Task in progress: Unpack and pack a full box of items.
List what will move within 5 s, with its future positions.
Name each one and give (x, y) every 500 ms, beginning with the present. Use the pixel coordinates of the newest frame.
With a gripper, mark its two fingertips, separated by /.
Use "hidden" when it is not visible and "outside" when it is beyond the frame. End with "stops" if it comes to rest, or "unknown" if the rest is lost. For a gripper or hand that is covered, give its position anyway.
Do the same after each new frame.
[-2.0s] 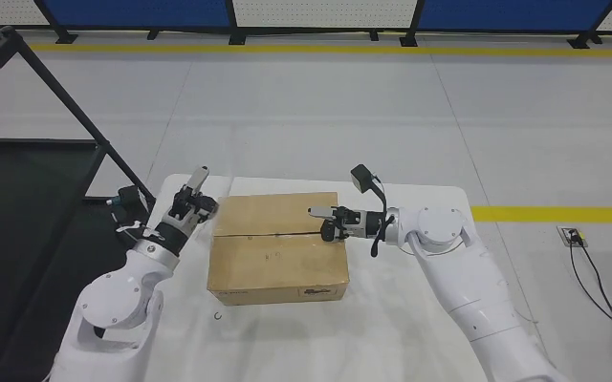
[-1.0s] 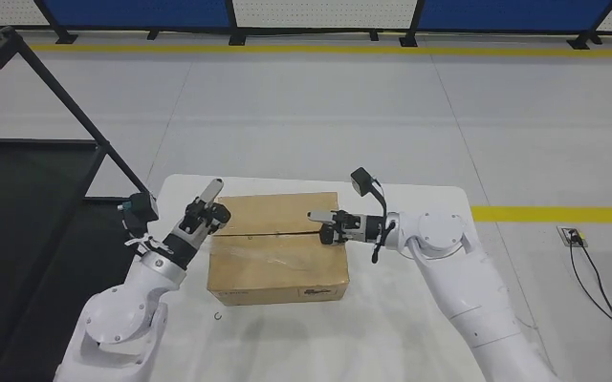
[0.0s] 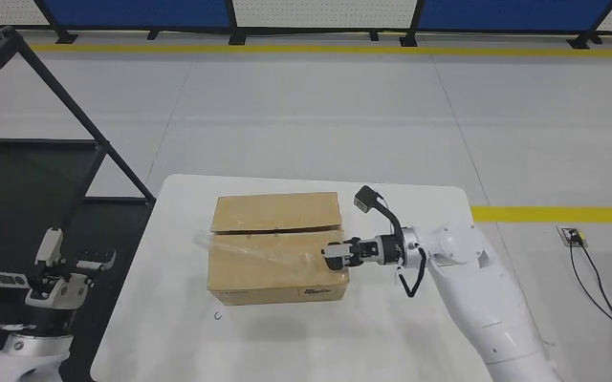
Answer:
clear tape strip: (253, 252) (253, 252) (250, 251) (245, 248) (236, 259) (228, 269) (211, 286) (202, 273) (205, 257) (203, 262) (202, 263)
robot's left gripper: (104, 246)/(51, 230) (137, 253)/(101, 233) (137, 256)/(99, 236) (136, 258)/(98, 239) (155, 268)/(126, 248) (184, 280)/(166, 260) (141, 288)/(105, 268) (144, 299)/(111, 282) (186, 306)/(166, 283) (206, 288)/(182, 255) (185, 256)/(152, 221)
robot's right gripper: (324, 251)/(327, 255) (315, 254)/(327, 264) (291, 258)/(317, 263) (278, 247)/(302, 254) (250, 255)/(279, 257) (234, 283)/(263, 283) (189, 304)/(230, 302) (157, 303)/(199, 302) (212, 248)/(234, 256) (241, 235)/(254, 242) (252, 240)/(263, 247)

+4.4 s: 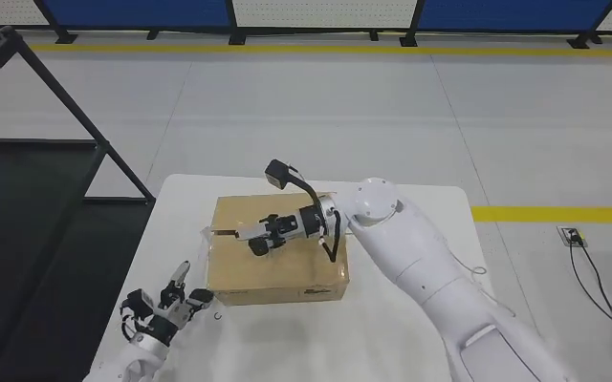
clear tape strip: (204, 262) (202, 263) (201, 264) (200, 265) (199, 265) (197, 266) (180, 267) (156, 263) (140, 259) (133, 260) (130, 262)
robot's left gripper: (207, 293)/(184, 261) (187, 260)/(156, 225) (186, 264)/(152, 229) (176, 283)/(140, 253) (191, 296)/(163, 264) (207, 288)/(182, 252) (188, 265)/(178, 253) (162, 254)/(162, 254) (140, 249)/(135, 246) (124, 255)/(123, 255) (126, 260)/(114, 252)
robot's right gripper: (238, 234)/(252, 242) (250, 239)/(262, 246) (256, 238)/(267, 247) (253, 226)/(273, 237) (257, 212)/(278, 232) (258, 213)/(278, 232) (259, 215)/(279, 233) (260, 214)/(280, 234) (261, 212)/(281, 233) (257, 209)/(279, 231) (255, 209)/(278, 231)

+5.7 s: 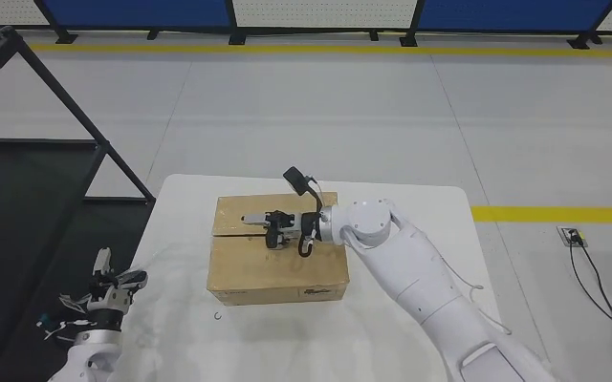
robot's left gripper: (137, 275)/(101, 249) (140, 274)/(103, 248) (148, 272)/(113, 246) (149, 272)/(113, 246) (146, 272)/(108, 246) (137, 274)/(97, 249) (148, 270)/(111, 243) (153, 271)/(118, 245) (151, 274)/(116, 247) (142, 277)/(103, 250) (135, 277)/(95, 251)
robot's right gripper: (243, 217)/(269, 237) (222, 225)/(250, 245) (194, 228)/(222, 247) (187, 227)/(218, 246) stops

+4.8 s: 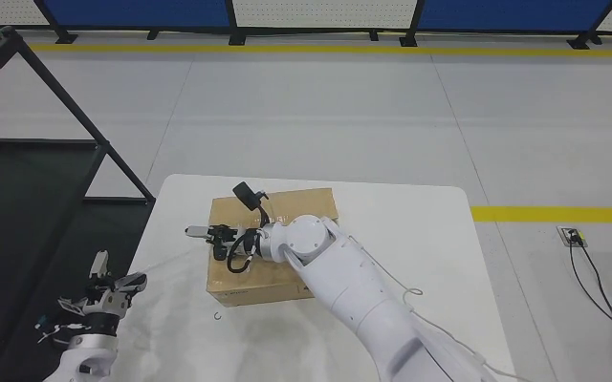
clear tape strip: (138, 272) (163, 280) (182, 276) (189, 268) (176, 257) (163, 250) (155, 248) (149, 247) (144, 241) (144, 231) (157, 222)
robot's left gripper: (137, 278)/(98, 252) (135, 278)/(95, 252) (175, 286)/(154, 256) (198, 275)/(184, 242) (189, 255)/(168, 221) (175, 242)/(149, 209) (167, 241)/(139, 210) (161, 240)/(131, 209) (153, 231)/(120, 199) (157, 218)/(127, 187) (175, 203)/(157, 170)
robot's right gripper: (187, 229)/(221, 250) (187, 229)/(221, 250) (188, 228)/(222, 249) (188, 227)/(222, 247) (190, 226)/(223, 247) (190, 215)/(222, 234) (206, 209)/(227, 229) (264, 173)/(270, 201) (294, 182)/(299, 213) (298, 189)/(307, 222) (308, 194)/(317, 226)

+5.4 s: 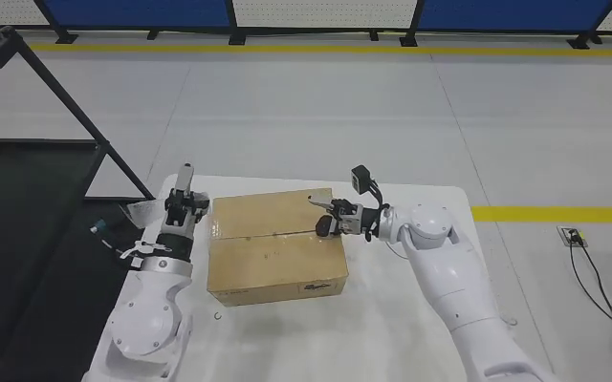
clear tape strip: (170, 216) (183, 206) (206, 202) (234, 202) (252, 209) (264, 216) (271, 219) stops
robot's left gripper: (195, 198)/(186, 165) (220, 196)/(223, 165) (240, 195)/(253, 166) (262, 199)/(285, 172) (288, 202)/(320, 180) (300, 207)/(336, 188) (306, 201)/(342, 183) (172, 191)/(175, 163) (113, 247)/(107, 216) (125, 253)/(117, 225) (123, 255)/(113, 226)
robot's right gripper: (310, 195)/(319, 227) (332, 183)/(330, 213) (356, 188)/(347, 217) (367, 190)/(355, 219) (375, 194)/(362, 222) (375, 192)/(361, 221) (376, 192)/(362, 221) (370, 183)/(367, 210) (356, 180)/(354, 203) (328, 184)/(346, 198) (327, 192)/(329, 193)

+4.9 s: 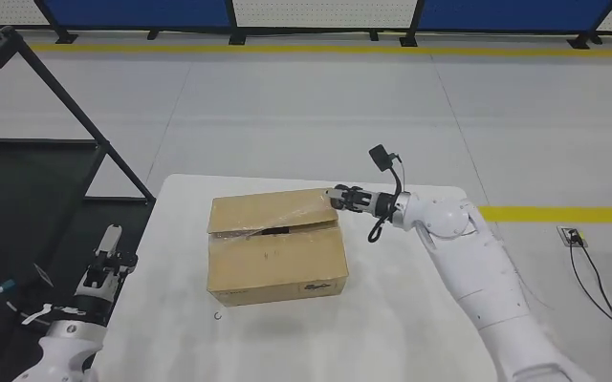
clear tape strip: (274, 220) (274, 223) (273, 227) (272, 228) stops
robot's left gripper: (124, 254)/(114, 226) (127, 257)/(118, 229) (153, 238)/(144, 210) (197, 215)/(197, 185) (208, 225)/(214, 195) (208, 226)/(213, 197) (209, 226)/(213, 196) (210, 225)/(215, 196) stops
robot's right gripper: (325, 190)/(332, 194) (327, 198)/(327, 198) (328, 205)/(328, 206) (324, 206)/(324, 206) (325, 208)/(326, 208) (329, 213)/(330, 213) (334, 215)/(334, 215) (335, 214)/(339, 216) (335, 214)/(342, 217) (343, 203)/(352, 209) (326, 193)/(331, 198)

